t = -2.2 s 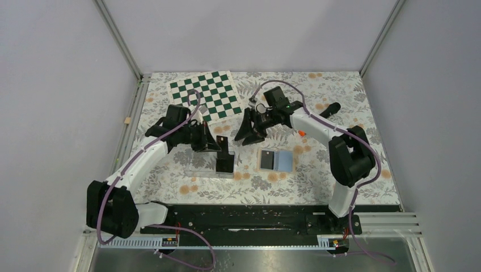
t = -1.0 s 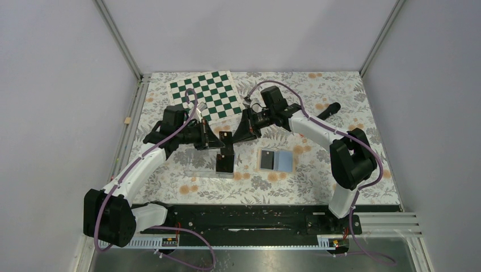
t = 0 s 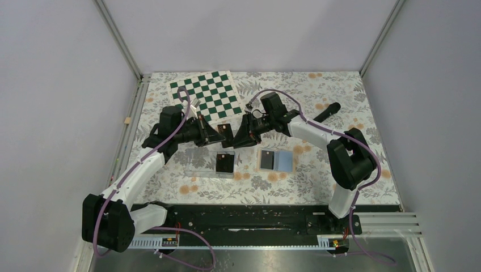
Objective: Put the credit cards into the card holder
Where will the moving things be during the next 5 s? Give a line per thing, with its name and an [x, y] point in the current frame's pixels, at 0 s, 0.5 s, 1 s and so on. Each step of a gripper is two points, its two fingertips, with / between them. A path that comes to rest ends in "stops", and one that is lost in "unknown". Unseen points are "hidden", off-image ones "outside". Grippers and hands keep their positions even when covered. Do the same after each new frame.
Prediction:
robot's left gripper: [225, 138]/[225, 138] [222, 139]/[223, 139] [221, 138]/[222, 138] [221, 140]/[221, 140] [220, 142]/[220, 142] [220, 142]/[221, 142] [220, 142]/[221, 142] [220, 140]/[220, 140] [219, 139]/[219, 139] [218, 144]/[218, 144] [219, 143]/[219, 143]

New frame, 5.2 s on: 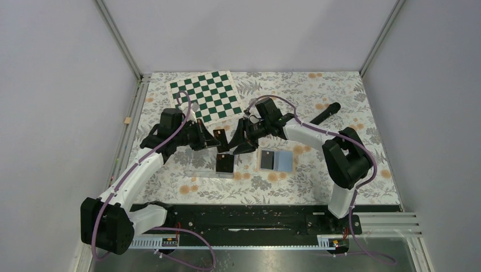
robot's right gripper: [227, 148]/[233, 153] [226, 146]/[227, 148] [226, 148]/[228, 149] [224, 144]/[227, 148] [227, 149]/[231, 153] [225, 147]/[227, 149] [224, 145]/[226, 148] [223, 143]/[225, 147] [222, 141]/[224, 146] stops

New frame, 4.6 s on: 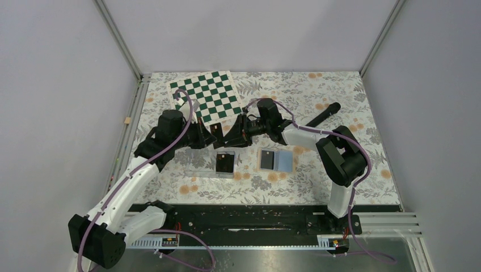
black credit card: [217, 135] [217, 133] [221, 132] [225, 131] [231, 130] [232, 139] [230, 143] [228, 140] [227, 135] stops
black credit card: [217, 135] [217, 134] [221, 133] [225, 132] [230, 134] [231, 143] [230, 146] [229, 143] [228, 139] stops
robot's left gripper: [215, 139]/[216, 139] [215, 137]/[216, 137] [216, 137]/[217, 137] [224, 135]/[224, 135] [229, 134]/[229, 134] [231, 142]/[231, 141] [229, 150]/[229, 150] [227, 142]/[227, 142] [227, 138]/[227, 138] stops
robot's right gripper: [222, 141]/[224, 145] [222, 141]/[223, 143] [224, 142]/[225, 143] [229, 141]/[229, 142] [230, 144]/[230, 145] [237, 138]/[239, 144] [240, 129]/[242, 135] [236, 137]/[238, 141] [236, 137]/[238, 141] [234, 138]/[236, 142] [231, 135]/[232, 138]

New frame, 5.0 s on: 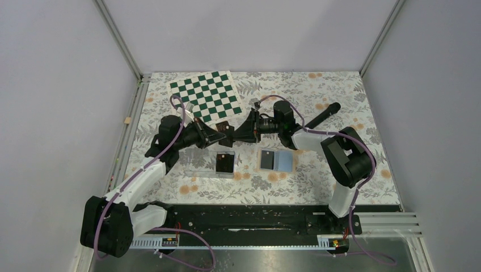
black credit card: [225, 132] [227, 134] [228, 131] [230, 134] [231, 136] [233, 140] [234, 141] [234, 141] [237, 142] [243, 139] [248, 136]
black credit card: [226, 136] [228, 138] [228, 136] [229, 140] [229, 142] [231, 146] [232, 147] [232, 148] [230, 153] [229, 154] [221, 157]
robot's left gripper: [226, 136]/[226, 136] [227, 138]/[227, 137] [228, 134]/[228, 134] [229, 137]/[229, 137] [229, 140]/[229, 140] [231, 143]/[231, 143] [231, 144]/[231, 144] [231, 144]/[231, 144] [229, 151]/[230, 150] [228, 154]/[228, 154] [218, 156]/[218, 156]
robot's right gripper: [231, 135]/[232, 138] [232, 138]/[233, 141] [232, 137]/[232, 139] [233, 140]/[234, 142] [235, 137]/[238, 140] [240, 127]/[242, 131] [234, 131]/[235, 133] [234, 131]/[234, 131] [241, 131]/[241, 131] [245, 128]/[245, 128] [251, 126]/[251, 126]

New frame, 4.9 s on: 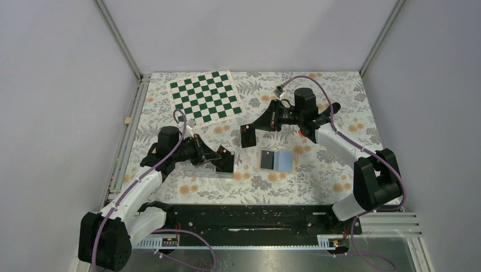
black credit card: [248, 135] [249, 140] [251, 144] [254, 141] [256, 137] [257, 138] [265, 147] [273, 152] stops
robot's left gripper: [220, 156]/[220, 156] [213, 161]/[215, 160] [208, 156]/[217, 151] [243, 142]/[247, 139] [251, 137]/[252, 137] [253, 136]/[254, 136] [262, 145]/[263, 145] [270, 150]/[270, 150] stops
robot's right gripper: [251, 126]/[251, 126] [253, 132]/[253, 132] [253, 134]/[253, 134] [259, 130]/[259, 130] [259, 128]/[259, 128] [263, 129]/[265, 133] [283, 139]/[289, 146] [289, 155]/[299, 162] [291, 159]/[300, 164] stops

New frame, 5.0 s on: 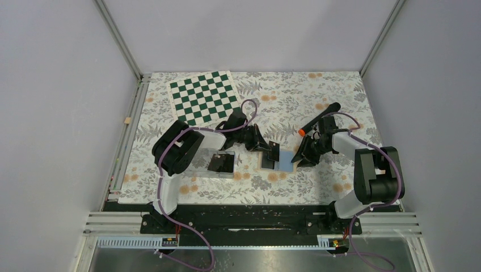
black credit card: [274, 152] [274, 155] [275, 158] [276, 159] [277, 160] [279, 160] [283, 161] stops
robot's left gripper: [270, 149]/[271, 149] [271, 152]/[271, 152] [272, 155]/[272, 155] [272, 158]/[272, 158] [272, 160]/[273, 159] [277, 159]/[277, 159] [279, 160]/[280, 160] [281, 162]/[285, 160] [268, 160]/[286, 158] [256, 157]/[262, 155] [257, 159]/[262, 157]

